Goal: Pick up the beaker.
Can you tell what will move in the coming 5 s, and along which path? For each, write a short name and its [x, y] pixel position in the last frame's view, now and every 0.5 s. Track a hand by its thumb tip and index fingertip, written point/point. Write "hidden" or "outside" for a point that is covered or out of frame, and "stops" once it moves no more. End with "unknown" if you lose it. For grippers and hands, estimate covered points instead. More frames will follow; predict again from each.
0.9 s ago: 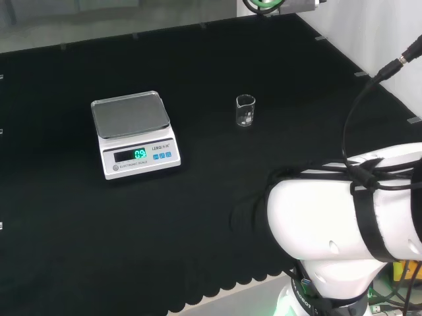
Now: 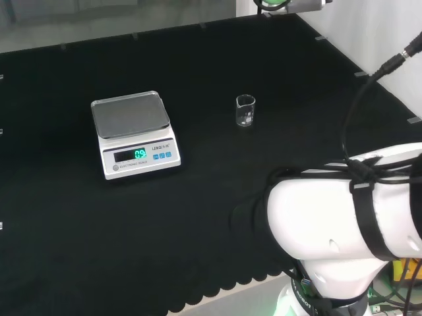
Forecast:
white robot hand: outside outside [207, 16]/[261, 24] [223, 27]/[270, 33] [237, 28]/[280, 35] [238, 57]/[277, 57] [234, 69]/[270, 68] [232, 79]/[266, 76] [229, 90]/[263, 86] [228, 104]/[260, 97] [236, 117]/[259, 105]

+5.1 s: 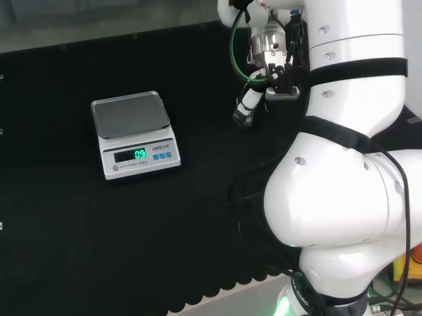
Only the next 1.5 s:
white robot hand: [238, 120]/[258, 107] [240, 118]/[256, 108] [233, 114]/[252, 107] [231, 108]/[250, 102]

